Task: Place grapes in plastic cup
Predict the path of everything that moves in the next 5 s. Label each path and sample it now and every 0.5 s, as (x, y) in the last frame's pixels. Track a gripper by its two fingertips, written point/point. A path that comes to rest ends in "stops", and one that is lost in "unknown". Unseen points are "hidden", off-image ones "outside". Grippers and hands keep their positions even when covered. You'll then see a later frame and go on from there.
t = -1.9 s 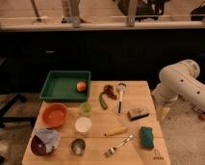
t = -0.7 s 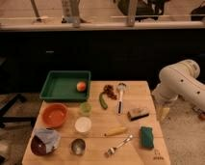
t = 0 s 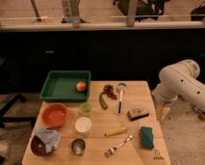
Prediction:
robot's right gripper: (158, 118)/(152, 95) (158, 118)/(152, 95) (158, 118)/(152, 95) (158, 118)/(152, 95) (145, 111)/(151, 91) (127, 99)/(136, 81) (119, 89)/(131, 73) (115, 89)/(127, 75) (115, 88)/(126, 75) (116, 87)/(131, 75) (114, 80)/(132, 74)

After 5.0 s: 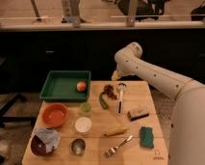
robot's right gripper: (114, 80)/(132, 74) (109, 82)/(126, 77) (107, 84)/(123, 80) (104, 87)/(121, 83) (103, 89)/(119, 85) (103, 89)/(119, 87) (101, 90)/(118, 87) (100, 90)/(116, 88) (100, 92)/(116, 89) (102, 93)/(114, 92) (107, 92)/(110, 92)

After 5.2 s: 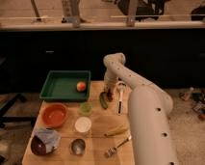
bunch of red grapes: (110, 94) (111, 91) (111, 88) (109, 86) (108, 85) (108, 85) (101, 87) (93, 91) (91, 96) (88, 101) (85, 104)
robot's right gripper: (108, 91)/(109, 91) (111, 87)/(112, 86) (111, 84)/(112, 84) (109, 81)/(110, 81) (109, 81)/(109, 80) (108, 81)/(109, 80) (101, 82)/(101, 81) (94, 85)/(94, 84) (90, 91)/(90, 89) (87, 96)/(87, 95) (84, 100)/(84, 99)

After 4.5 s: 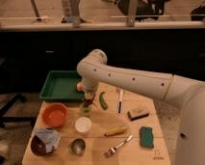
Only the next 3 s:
bunch of red grapes: (88, 101) (85, 104) (84, 105) (85, 103) (86, 102) (87, 104) (87, 105)
robot's right gripper: (87, 96)/(87, 95) (84, 100)/(84, 99) (81, 100)/(81, 99) (84, 98)/(84, 97) (86, 98)/(86, 97) (86, 101)/(86, 99) (86, 102)/(86, 101)

